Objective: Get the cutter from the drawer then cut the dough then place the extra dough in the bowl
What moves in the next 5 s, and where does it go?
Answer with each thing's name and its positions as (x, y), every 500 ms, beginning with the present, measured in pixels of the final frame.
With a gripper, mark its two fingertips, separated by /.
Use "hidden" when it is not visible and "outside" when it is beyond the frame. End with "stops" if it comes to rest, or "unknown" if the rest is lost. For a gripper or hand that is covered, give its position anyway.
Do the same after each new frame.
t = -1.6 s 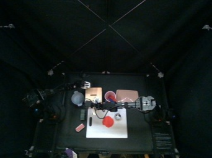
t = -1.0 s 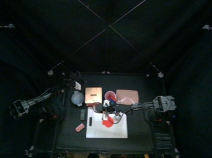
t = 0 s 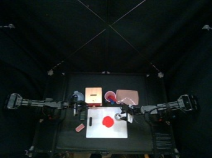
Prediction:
round metal dough cutter: (118, 116) (118, 116) (118, 116) (118, 116) (118, 116) (117, 117) (117, 117) (118, 116) (118, 115) (117, 115) (111, 117)
left gripper: (90, 108)/(90, 109) (92, 109)/(92, 112) (94, 110)/(94, 114) (94, 110)/(94, 114) (95, 110)/(95, 114) (95, 110)/(95, 114) (96, 110)/(96, 114) stops
right gripper: (120, 113)/(120, 119) (121, 113)/(121, 118) (122, 113)/(121, 117) (120, 113)/(120, 118) (119, 114)/(119, 118) (119, 115)/(118, 118) (118, 116)/(118, 118) (119, 116)/(118, 118) (118, 116)/(118, 117) (115, 117)/(114, 118) (110, 119)/(109, 120)

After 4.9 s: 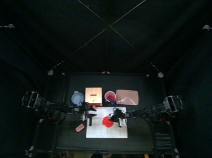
round metal dough cutter: (112, 117) (111, 119) (110, 121) stops
left gripper: (97, 111)/(97, 115) (97, 111)/(97, 115) (97, 111)/(97, 115) (97, 111)/(97, 115) (96, 111)/(97, 115) (96, 111)/(96, 115) (96, 111)/(96, 115) (96, 111)/(96, 115) (97, 112)/(97, 116) (98, 114)/(98, 119) (104, 118)/(103, 122)
right gripper: (110, 118)/(109, 120) (109, 120)/(109, 121) (108, 121)/(108, 123) (108, 122)/(108, 124) (108, 122)/(107, 123) (107, 122)/(107, 123) (108, 122)/(107, 123) (108, 120)/(108, 123) (110, 118)/(110, 123) (113, 117)/(113, 122) (113, 119)/(113, 124)

